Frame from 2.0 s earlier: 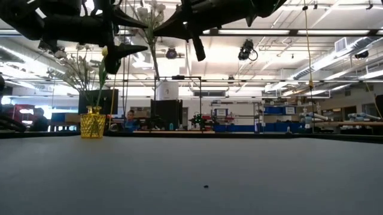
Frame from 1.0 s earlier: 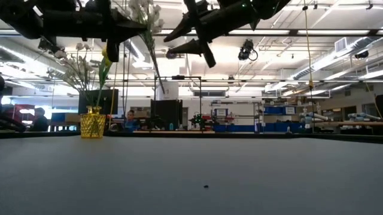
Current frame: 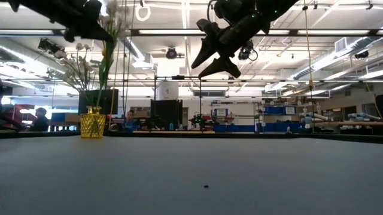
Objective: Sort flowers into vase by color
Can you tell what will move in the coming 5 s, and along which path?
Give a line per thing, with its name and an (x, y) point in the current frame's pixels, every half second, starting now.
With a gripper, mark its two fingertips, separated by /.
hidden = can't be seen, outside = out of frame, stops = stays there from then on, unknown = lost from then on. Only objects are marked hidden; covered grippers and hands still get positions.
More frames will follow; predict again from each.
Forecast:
white flower sprig: (112, 43) (102, 47) (101, 59) (88, 73) stops
robot's left gripper: (112, 40)/(112, 40) (101, 40)/(101, 40) (100, 50)/(100, 50) (86, 63)/(96, 61) (67, 37)/(81, 32) outside outside (153, 19)/(153, 19) (131, 37)/(131, 37) (117, 56)/(117, 56) (111, 41)/(111, 41)
robot's right gripper: (191, 67)/(198, 76) (193, 68)/(199, 76) (194, 69)/(200, 77) (193, 68)/(201, 78) (201, 30)/(208, 42) outside outside outside (270, 11)/(270, 11) (270, 25)/(270, 25) (273, 25)/(273, 25)

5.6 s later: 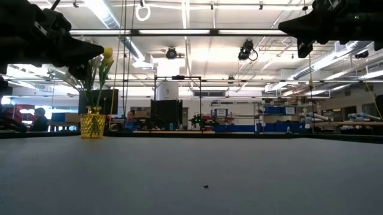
robot's left gripper: (102, 50)/(102, 50) (100, 55)/(100, 55) stops
robot's right gripper: (278, 28)/(278, 28) (284, 32)/(284, 32) (285, 45)/(285, 45) (285, 45)/(285, 45) (286, 55)/(286, 55) (288, 67)/(287, 68) (288, 67)/(286, 69) (300, 28)/(298, 31) (312, 3)/(309, 7) stops

